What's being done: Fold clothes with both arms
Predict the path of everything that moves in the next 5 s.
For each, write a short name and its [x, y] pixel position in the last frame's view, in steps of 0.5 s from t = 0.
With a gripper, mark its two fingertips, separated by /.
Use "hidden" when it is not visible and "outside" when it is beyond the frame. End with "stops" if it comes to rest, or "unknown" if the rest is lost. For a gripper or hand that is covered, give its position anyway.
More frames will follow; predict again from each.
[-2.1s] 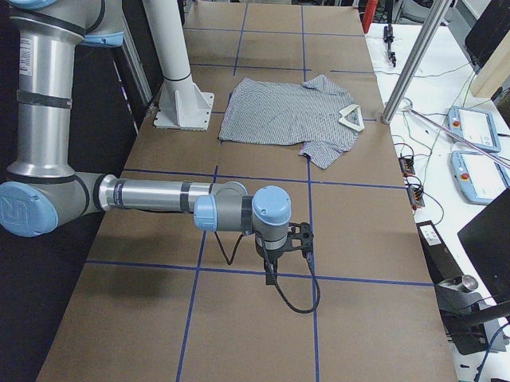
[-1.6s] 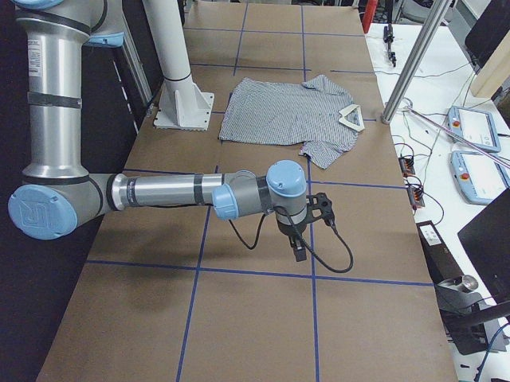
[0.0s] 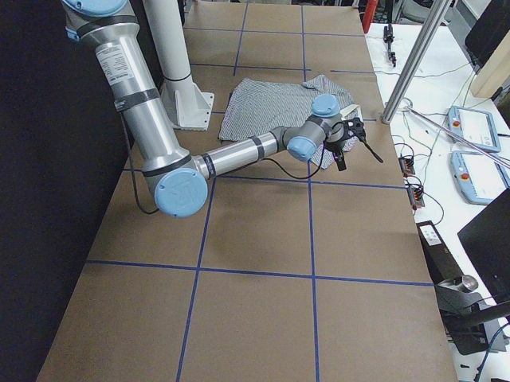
robot's right gripper: [336, 153]/[342, 171] [329, 153]/[331, 164] [325, 162]/[326, 171] [323, 164]/[325, 172] [324, 165]/[324, 169] [326, 159]/[326, 159] [326, 131]/[326, 131] [324, 115]/[324, 115] [321, 114]/[321, 114] [324, 109]/[323, 115] [330, 105]/[331, 118]

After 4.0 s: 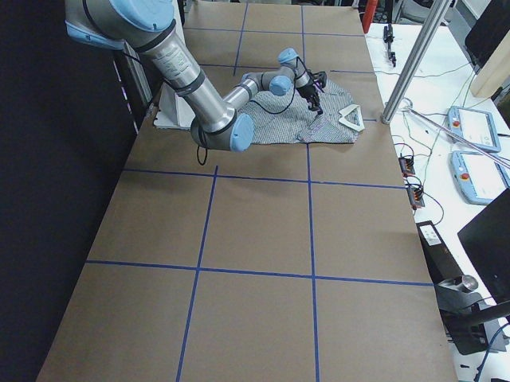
robot's left gripper: outside outside outside/[305, 3] [316, 14]/[312, 19] [321, 45]/[321, 50] [325, 65]/[325, 71] [323, 73]/[323, 79] [322, 76]/[322, 81] [322, 79]/[322, 80] [326, 81]/[326, 81] [326, 91]/[326, 91]
robot's right gripper: [321, 114]/[321, 114] [324, 110]/[323, 115] [329, 104]/[330, 117] [334, 124]/[340, 141] [333, 142]/[341, 160] stops

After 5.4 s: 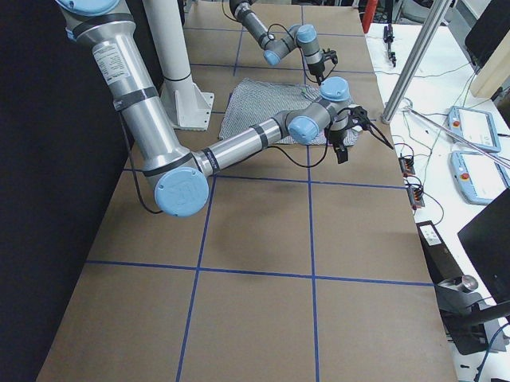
robot's left gripper: [323, 93]/[324, 96] [315, 83]/[315, 90] [297, 73]/[295, 79] [271, 74]/[269, 80] [253, 76]/[253, 82] [248, 78]/[247, 84] [244, 80]/[243, 86] [243, 84]/[243, 86] stops
robot's right gripper: [332, 144]/[340, 162] [320, 128]/[325, 146] [283, 112]/[282, 129] [246, 112]/[242, 126] [237, 119]/[232, 131] [236, 119]/[231, 132] [236, 120]/[231, 132] [235, 121]/[231, 133] [231, 128]/[227, 139] [229, 133]/[227, 138] [228, 136]/[228, 136]

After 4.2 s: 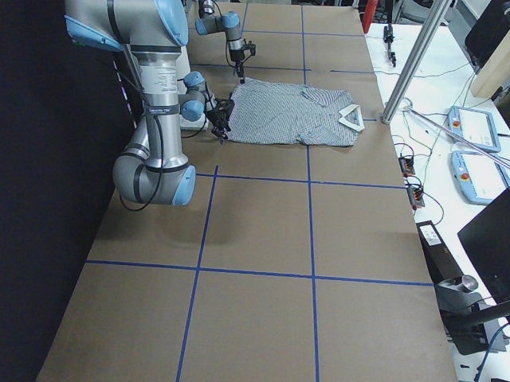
striped polo shirt: [289, 115] [289, 114] [289, 114] [288, 113] [288, 113] [288, 113] [288, 113] [284, 111] [276, 107] [281, 109] [289, 113]
robot's left gripper: [243, 85]/[243, 85] [243, 85]/[243, 85] [242, 82]/[242, 82] [241, 80]/[241, 80] [240, 81]/[240, 81] [240, 81]/[240, 81] [240, 81]/[240, 81] [240, 79]/[240, 79] [232, 59]/[232, 60] [239, 50]/[239, 50] [276, 54]/[276, 54]
robot's right gripper: [230, 131]/[226, 140] [228, 135]/[228, 135] [227, 134]/[227, 134] [221, 136]/[221, 136] [222, 132]/[221, 136] [225, 136]/[223, 140] [225, 139]/[224, 140] [228, 130]/[227, 130] [219, 111]/[219, 111] [228, 105]/[228, 105] [270, 108]/[270, 108]

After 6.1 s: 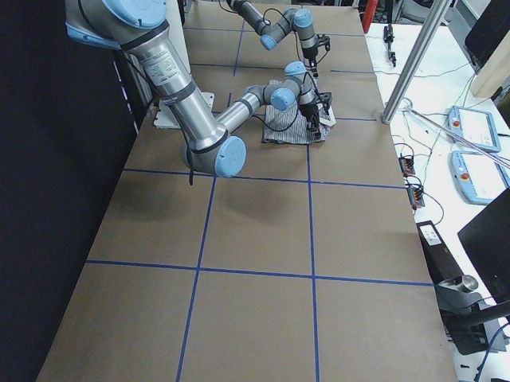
striped polo shirt: [298, 114] [298, 114] [298, 114] [298, 114] [298, 114] [298, 113] [297, 113] [299, 110] [310, 101] [322, 92] [323, 92]
robot's left gripper: [315, 78]/[315, 78] [315, 81]/[315, 83] [308, 67]/[306, 75] [287, 70]/[286, 76] [277, 81]/[277, 83] [274, 84]/[273, 86] [272, 86]/[272, 86] [291, 74]/[291, 74] [328, 65]/[328, 65] [346, 61]/[346, 61] [343, 53]/[341, 63]
robot's right gripper: [318, 136]/[318, 136] [318, 137]/[317, 142] [322, 130]/[323, 142] [322, 131]/[325, 144] [322, 132]/[324, 146] [322, 133]/[324, 147] [322, 133]/[324, 147] [322, 134]/[324, 147] [322, 135]/[324, 148] [322, 134]/[325, 148] [327, 119]/[324, 130]

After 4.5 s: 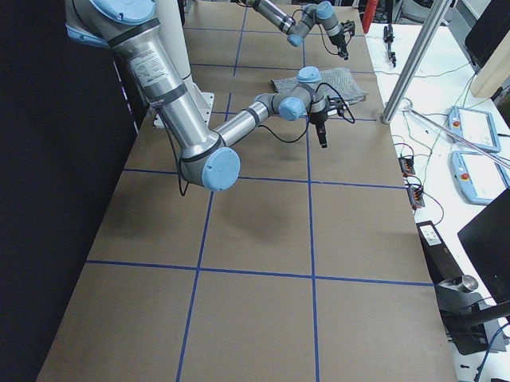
striped polo shirt: [323, 92] [323, 92] [323, 92] [323, 92] [322, 94] [319, 98] [309, 108] [300, 118] stops
robot's right gripper: [322, 134]/[324, 147] [327, 118]/[325, 128] [326, 105]/[322, 114] [322, 110]/[319, 117] [322, 113]/[321, 115] [314, 120]/[314, 120] [295, 133]/[295, 133] [284, 142]/[284, 143] [281, 139]/[279, 147] [273, 121]/[271, 135] [259, 112]/[262, 121]

